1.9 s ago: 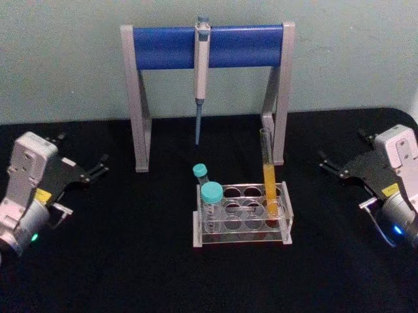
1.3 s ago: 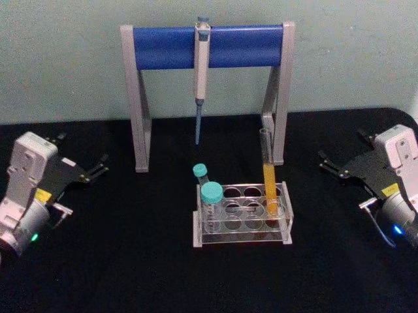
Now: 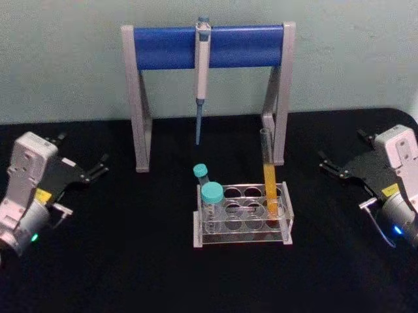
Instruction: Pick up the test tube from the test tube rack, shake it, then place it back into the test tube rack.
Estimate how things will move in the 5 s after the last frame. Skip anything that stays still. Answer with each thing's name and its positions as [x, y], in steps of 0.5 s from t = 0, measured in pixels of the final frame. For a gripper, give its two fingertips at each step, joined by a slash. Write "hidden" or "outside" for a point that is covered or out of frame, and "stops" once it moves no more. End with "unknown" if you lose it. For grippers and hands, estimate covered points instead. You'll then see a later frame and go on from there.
robot's right gripper: [325, 159]/[362, 139] [322, 164]/[358, 143] [298, 175]/[332, 155] [272, 181]/[303, 159] [259, 178]/[287, 157] [251, 181]/[278, 160] [250, 182]/[277, 160] [252, 180]/[274, 161] [259, 174]/[269, 166] [260, 173]/[267, 168] [259, 175]/[266, 169]

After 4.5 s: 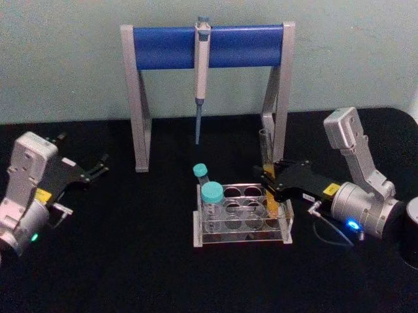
glass test tube with orange liquid: [268, 175] [268, 176] [277, 167] [269, 154] [262, 141] [254, 128] [252, 135] [251, 142] [251, 143] [263, 130] [283, 141]
robot's right gripper: [260, 173]/[267, 168] [259, 175]/[266, 169] [267, 167]/[274, 161] [270, 148]/[277, 142] [265, 127]/[272, 121] [245, 125]/[252, 119] [250, 125]/[257, 119] [265, 147]/[272, 141] [238, 141]/[245, 135] [252, 128]/[259, 122] [273, 140]/[280, 134]

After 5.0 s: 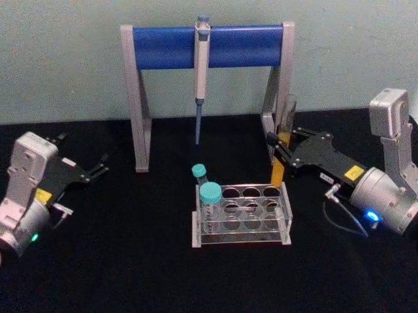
glass test tube with orange liquid: [283, 141] [258, 145] [250, 136] [252, 140] [254, 143] [257, 142] [263, 134] [266, 129] [266, 129] [267, 131] [270, 138]
robot's right gripper: [273, 140]/[280, 134] [242, 149]/[249, 142] [246, 129]/[253, 123] [261, 131]/[269, 126] [260, 146]/[268, 140] [242, 135]/[249, 129] [256, 128]/[263, 123] [257, 129]/[264, 124] [257, 129]/[264, 123] [256, 128]/[264, 123] [256, 135]/[264, 129]

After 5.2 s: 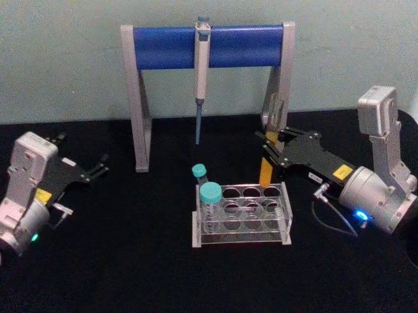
glass test tube with orange liquid: [272, 140] [277, 147] [278, 152] [279, 157] [279, 162] [276, 168] [273, 172] [272, 174] stops
robot's right gripper: [260, 140]/[267, 134] [266, 147]/[274, 142] [269, 149]/[276, 144] [269, 153]/[276, 148] [269, 158]/[276, 153] [266, 162]/[273, 158] [264, 168]/[271, 164] [263, 173]/[270, 168] [264, 174]/[271, 169] [261, 175]/[272, 168] [254, 180]/[279, 163]

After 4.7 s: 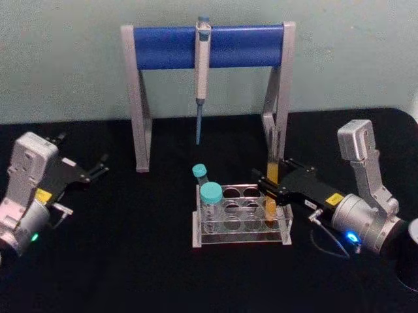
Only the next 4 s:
robot's right gripper: [258, 177]/[274, 166] [252, 181]/[281, 162] [261, 187]/[291, 168] [296, 184]/[331, 166] [304, 181]/[341, 165] [298, 190]/[334, 174] stops

